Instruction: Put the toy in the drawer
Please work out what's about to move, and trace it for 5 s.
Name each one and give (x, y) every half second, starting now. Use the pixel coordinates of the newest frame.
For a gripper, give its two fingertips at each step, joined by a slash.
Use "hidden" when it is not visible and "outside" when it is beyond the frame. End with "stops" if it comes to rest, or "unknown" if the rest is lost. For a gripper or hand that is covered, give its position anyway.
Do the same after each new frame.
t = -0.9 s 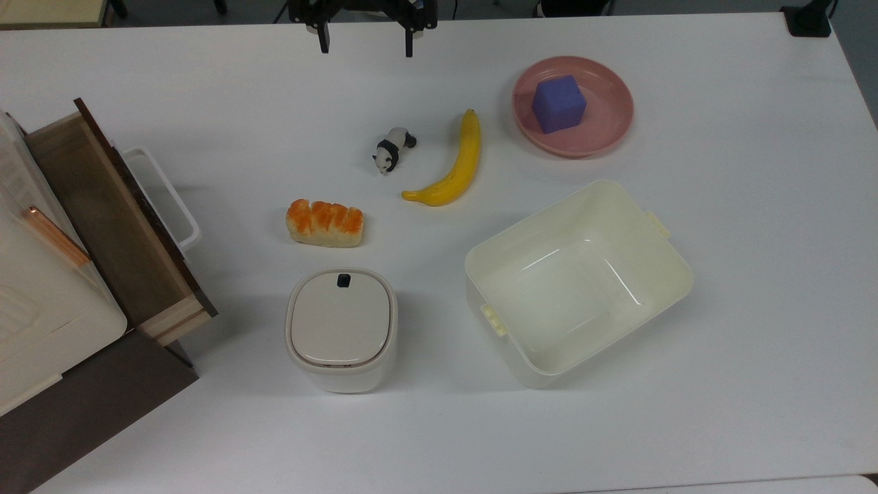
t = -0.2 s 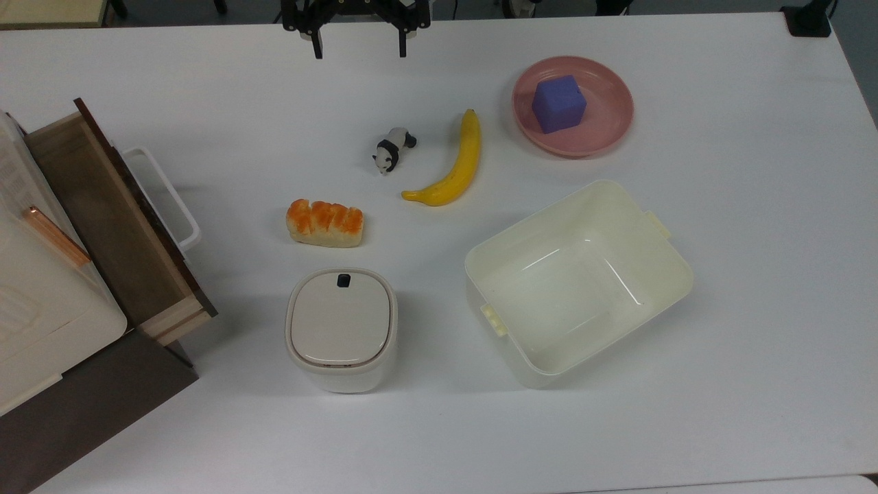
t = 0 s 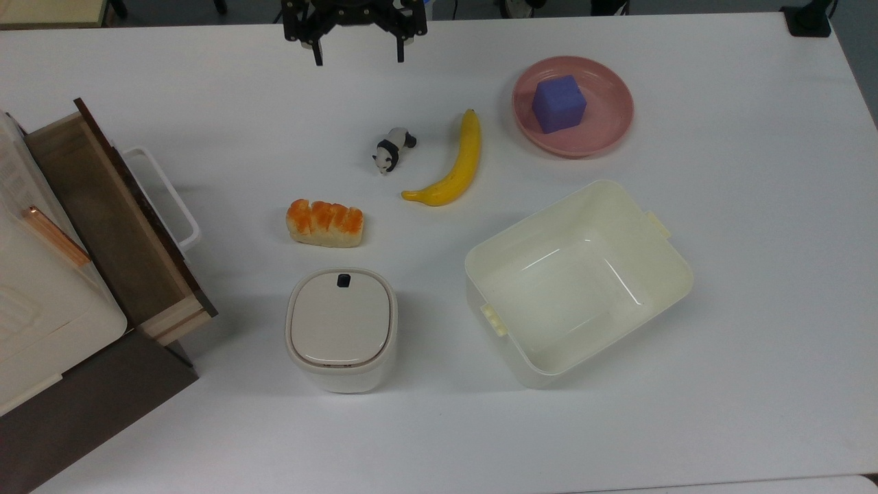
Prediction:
black and white toy panda: (394, 150) (394, 150) (394, 150) (395, 150) (371, 143) (289, 128) (170, 166) hidden hidden hidden hidden
gripper: (322, 60)/(396, 56) (327, 76)/(391, 75) (342, 112)/(398, 122) (376, 144)/(415, 153) (365, 141)/(388, 146) (270, 128)/(300, 126) (147, 174)/(181, 171) (60, 193)/(110, 190) (95, 186)/(175, 183) (237, 150)/(312, 151) (324, 82)/(402, 90)

